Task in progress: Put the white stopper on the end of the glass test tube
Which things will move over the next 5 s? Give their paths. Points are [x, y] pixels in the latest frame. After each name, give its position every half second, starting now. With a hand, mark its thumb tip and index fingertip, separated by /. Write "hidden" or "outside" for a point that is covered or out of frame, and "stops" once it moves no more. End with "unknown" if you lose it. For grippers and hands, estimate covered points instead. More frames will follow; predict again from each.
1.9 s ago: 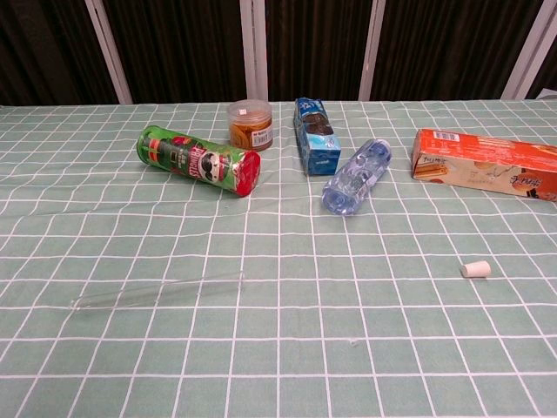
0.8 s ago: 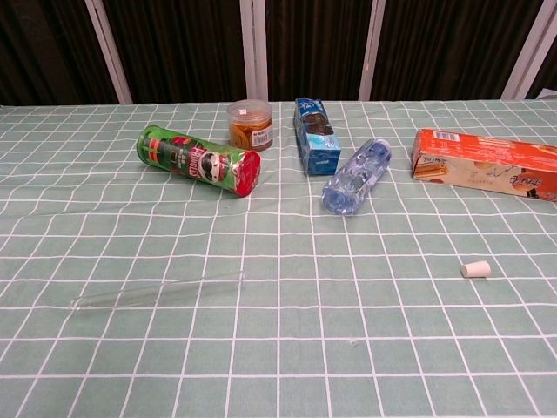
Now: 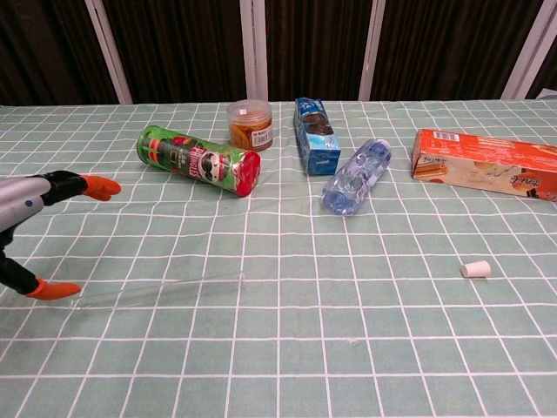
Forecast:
glass test tube: [158, 292] [158, 292] [155, 290] [151, 277] [150, 274] [150, 274] [150, 274] [150, 274] [154, 267] [167, 231] [177, 161]
left robot hand: [79, 288]/[119, 189] [117, 296]/[149, 209] [124, 300]/[152, 215] [111, 277]/[136, 201] [110, 258]/[130, 206] [125, 268]/[139, 227] [138, 284]/[148, 252] [139, 281]/[147, 258] [142, 273]/[148, 256] [150, 237]/[155, 220] [158, 172]/[162, 156]

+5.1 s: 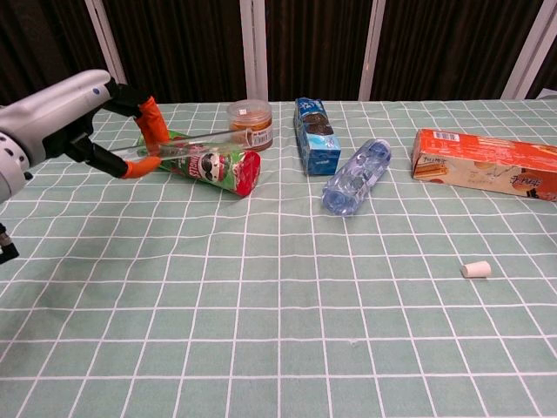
glass test tube: [179, 147] [169, 110] [160, 104] [159, 113] [156, 116] [152, 116] [149, 115] [148, 115] [146, 116] [176, 104] [218, 131]
white stopper: [476, 270] [476, 270] [476, 270] [476, 270] [476, 270] [476, 270] [475, 268] [475, 267] [476, 266] [486, 203] [470, 76]
left robot hand: [159, 159]/[164, 143] [147, 125]/[154, 106] [138, 119]/[144, 101] [138, 126]/[143, 109] [136, 130]/[141, 112] [132, 130]/[138, 112] [129, 130]/[135, 111] [128, 130]/[134, 112] [126, 131]/[132, 112] [152, 121]/[157, 104] [207, 144]/[207, 129]
right robot hand: outside [539, 265]/[511, 220] [506, 278]/[486, 245] [497, 285]/[480, 254] [489, 285]/[476, 257] [481, 279]/[472, 257] [487, 277]/[481, 256] [484, 276]/[478, 255] [483, 275]/[479, 256] [490, 213]/[487, 193] [476, 87]/[475, 64]

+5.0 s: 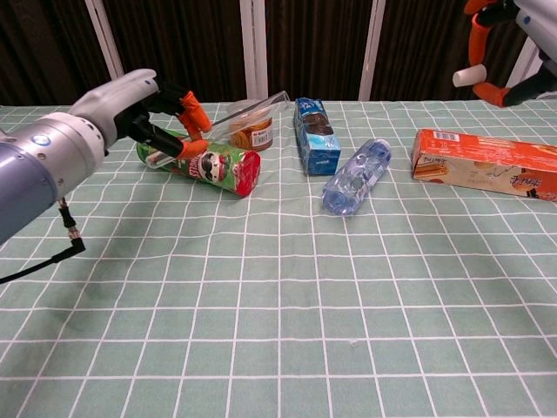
glass test tube: [218, 131] [262, 128] [281, 135] [291, 136] [298, 132] [298, 132] [300, 134] [301, 137] [301, 141] stops
white stopper: [470, 76] [414, 66] [379, 75] [376, 79] [377, 82] [376, 84] [376, 86] [378, 90] [377, 95] [376, 99] [377, 101]
left robot hand: [207, 144]/[207, 129] [250, 142]/[247, 128] [272, 147]/[267, 136] [282, 148]/[277, 138] [288, 145]/[283, 134] [288, 145]/[284, 134] [292, 146]/[286, 136] [292, 149]/[287, 139] [294, 152]/[288, 142] [298, 151]/[292, 141] [298, 149]/[292, 140]
right robot hand: [476, 87]/[475, 64] [420, 76]/[419, 53] [386, 84]/[384, 63] [383, 89]/[381, 67] [384, 91]/[382, 69] [384, 93]/[382, 71] [382, 97]/[379, 75] [384, 99]/[382, 77] [385, 104]/[380, 84] [385, 107]/[379, 87] [385, 108]/[380, 88]

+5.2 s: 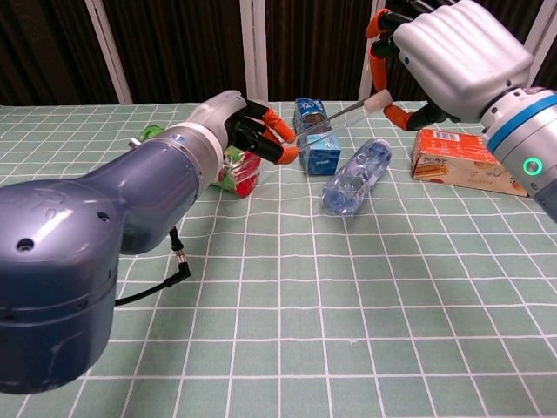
glass test tube: [301, 142] [309, 137] [306, 137] [301, 154] [289, 184] [269, 220] [253, 241] [239, 248] [231, 268] [231, 275] [231, 275]
white stopper: [377, 101] [385, 90] [390, 104] [385, 151] [372, 186] [352, 229] [336, 252] [320, 263] [312, 275] stops
left robot hand: [298, 149]/[292, 139] [306, 146]/[301, 138] [305, 143]/[299, 132] [295, 160]/[292, 145] [280, 191]/[278, 174] [264, 226]/[264, 210] [251, 246]/[252, 230] [234, 253]/[236, 236] [217, 255]/[220, 231] [163, 212]/[170, 142] outside
right robot hand: [386, 109]/[380, 89] [387, 101]/[370, 77] [405, 110]/[371, 29] [436, 106]/[403, 25] [464, 92]/[434, 9] [474, 81]/[452, 0] [480, 76]/[462, 0] [485, 77]/[467, 0] [491, 86]/[471, 0] outside outside

